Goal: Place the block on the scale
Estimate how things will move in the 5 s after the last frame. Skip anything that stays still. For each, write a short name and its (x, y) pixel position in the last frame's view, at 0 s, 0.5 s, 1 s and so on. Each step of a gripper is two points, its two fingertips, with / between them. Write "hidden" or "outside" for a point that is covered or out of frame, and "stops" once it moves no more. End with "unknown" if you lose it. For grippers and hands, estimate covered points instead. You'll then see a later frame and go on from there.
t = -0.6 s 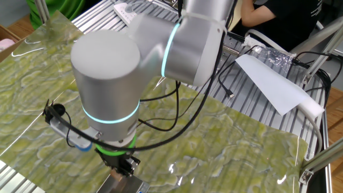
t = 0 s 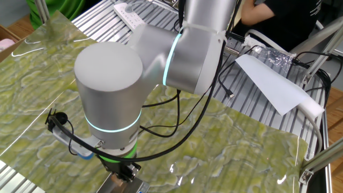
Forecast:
wooden block: (118, 179) (119, 181) (119, 183) stops
gripper: (123, 178)/(116, 173) (124, 181)/(117, 176) (124, 184)/(117, 179) (125, 185)/(118, 180) (125, 187)/(118, 182) (125, 187)/(118, 182) (126, 188)/(117, 181) (126, 186)/(116, 178) (126, 179)/(116, 171) (125, 167)/(114, 159) (120, 154)/(115, 150)

